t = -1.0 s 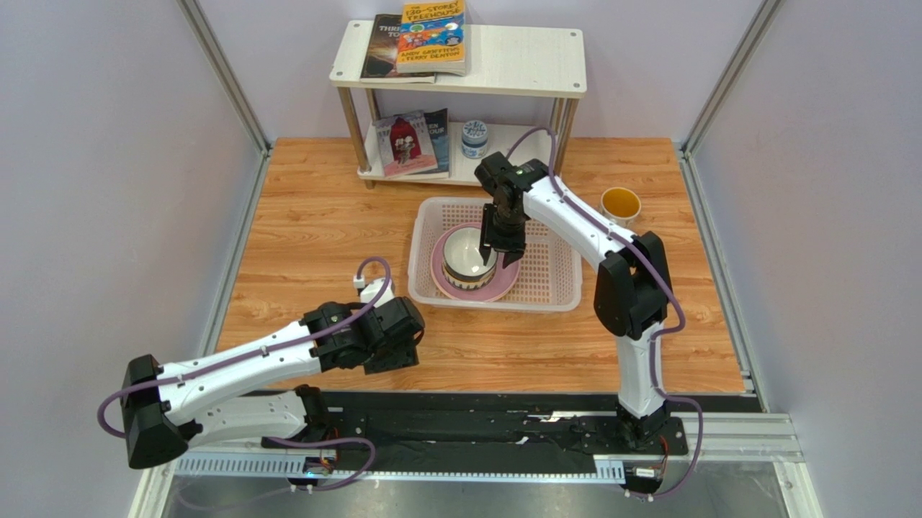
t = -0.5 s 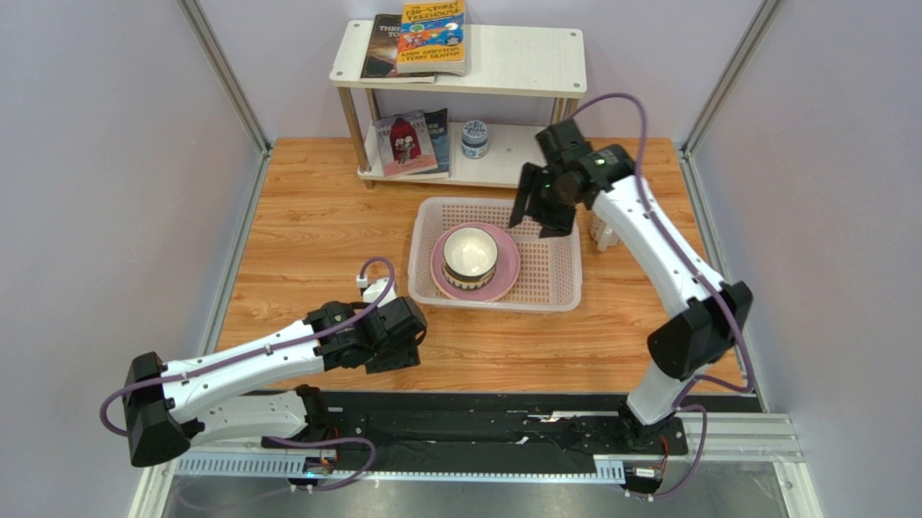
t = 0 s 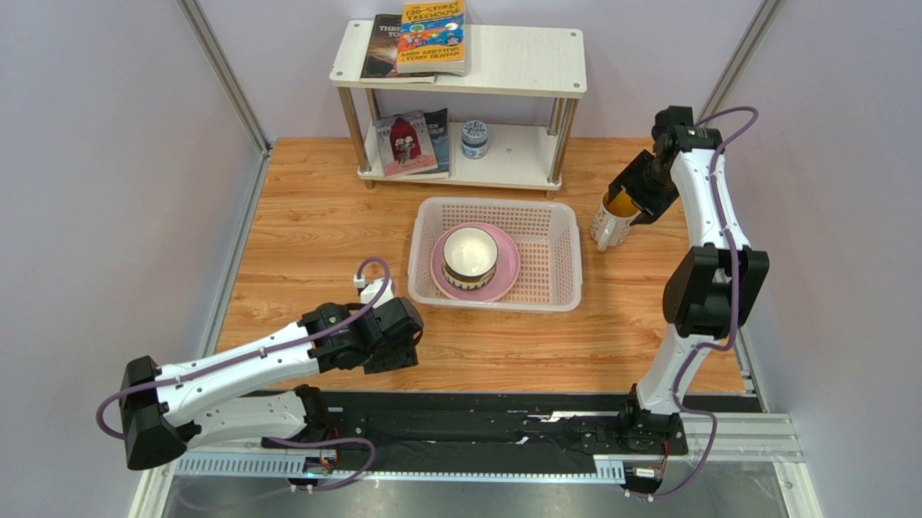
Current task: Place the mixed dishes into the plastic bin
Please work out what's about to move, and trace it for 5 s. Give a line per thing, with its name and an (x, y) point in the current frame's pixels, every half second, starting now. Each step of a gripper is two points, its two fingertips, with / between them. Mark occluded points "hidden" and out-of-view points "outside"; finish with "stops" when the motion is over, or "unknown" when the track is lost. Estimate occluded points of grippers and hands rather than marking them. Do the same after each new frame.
white patterned mug with yellow interior: (615, 219) (615, 219) (615, 220) (610, 214) (574, 216) (545, 252) stops
robot's left gripper: (392, 362)/(415, 357) (387, 364)/(411, 359) (387, 365)/(411, 360) (388, 364)/(411, 359) (390, 364)/(414, 360) (390, 365)/(413, 361) (388, 366)/(411, 361) (389, 366)/(412, 362) (388, 366)/(411, 361) (386, 365)/(410, 360) (381, 313)/(408, 304)
robot's right gripper: (612, 203)/(633, 222) (625, 209)/(643, 229) (630, 229)/(632, 231) (637, 217)/(639, 219) (586, 231)/(589, 232) (564, 252)/(567, 253) (558, 251)/(561, 252) (565, 250)/(568, 251) (556, 255)/(563, 256) (549, 238)/(577, 244) (598, 250)/(627, 265)

